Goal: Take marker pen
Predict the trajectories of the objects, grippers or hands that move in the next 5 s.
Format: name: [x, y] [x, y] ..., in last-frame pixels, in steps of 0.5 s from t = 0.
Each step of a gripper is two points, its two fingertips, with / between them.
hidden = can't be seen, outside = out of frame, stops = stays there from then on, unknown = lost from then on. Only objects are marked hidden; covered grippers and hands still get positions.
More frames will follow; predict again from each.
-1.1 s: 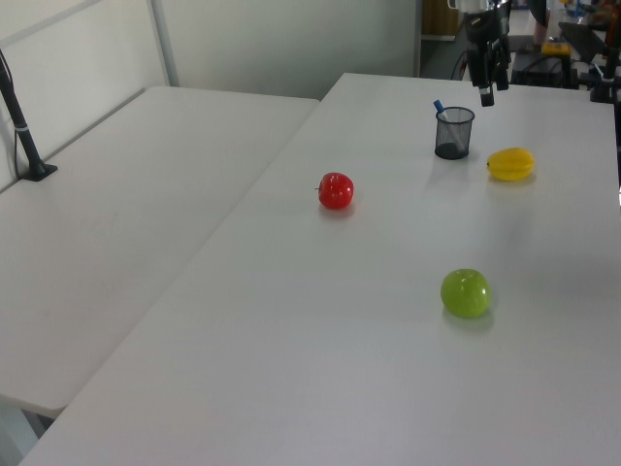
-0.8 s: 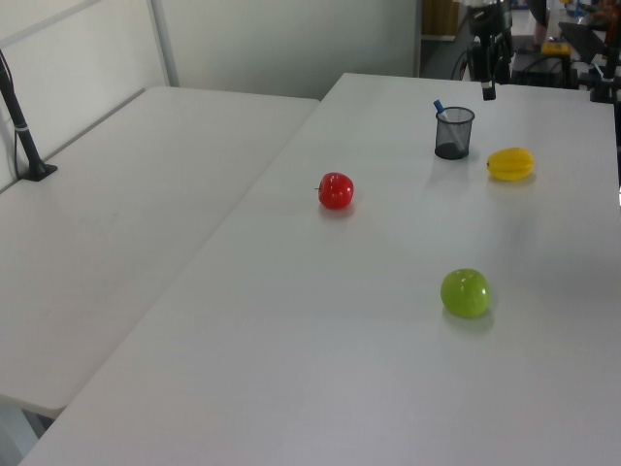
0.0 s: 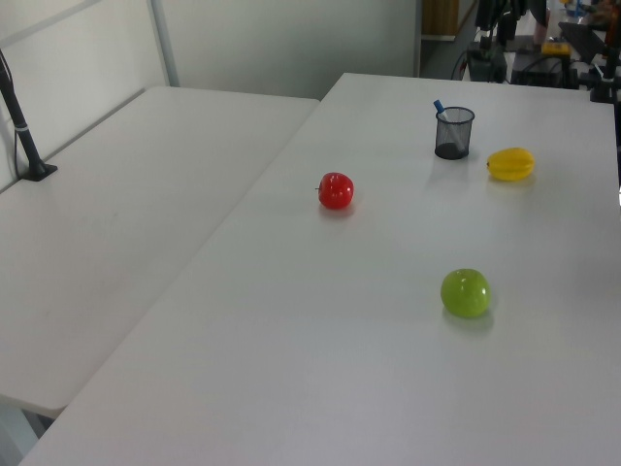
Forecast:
blue and white marker pen: [450, 126] [450, 126] [450, 126] [450, 126] [450, 126] [450, 126] [450, 126] [450, 126] [454, 124] [455, 111] [458, 85]
gripper: [507, 39]/[485, 49] [499, 26]/[470, 32] [484, 40]/[457, 44] [472, 60]/[448, 66] [459, 86]/[440, 95] [454, 99]/[440, 107] [453, 98]/[433, 109] [451, 105]/[434, 117] [444, 109]/[439, 113] [444, 96]/[440, 98] [449, 61]/[445, 63]

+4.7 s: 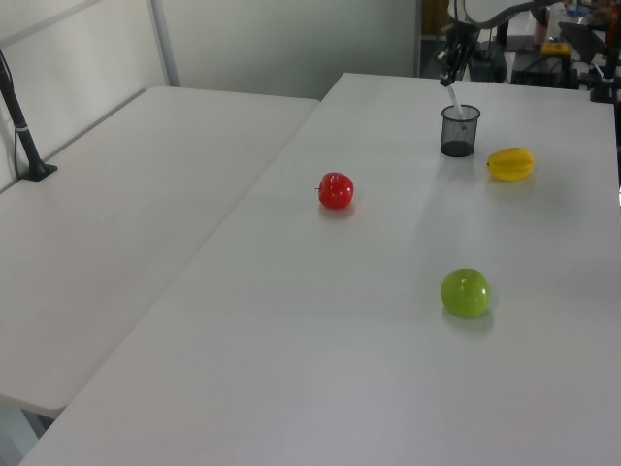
blue and white marker pen: [456, 102] [460, 72] [476, 90] [491, 114] [497, 148] [504, 181] [512, 211] [504, 233] [504, 237] [505, 231] [504, 238]
gripper: [448, 84]/[443, 86] [455, 51]/[450, 52] [471, 64]/[467, 65] [473, 97]/[470, 99] [474, 136]/[471, 139] [481, 178]/[480, 182] [486, 203]/[485, 207] [487, 212]/[487, 217] [486, 208]/[485, 216] [477, 147]/[470, 165] [496, 84]/[480, 98]

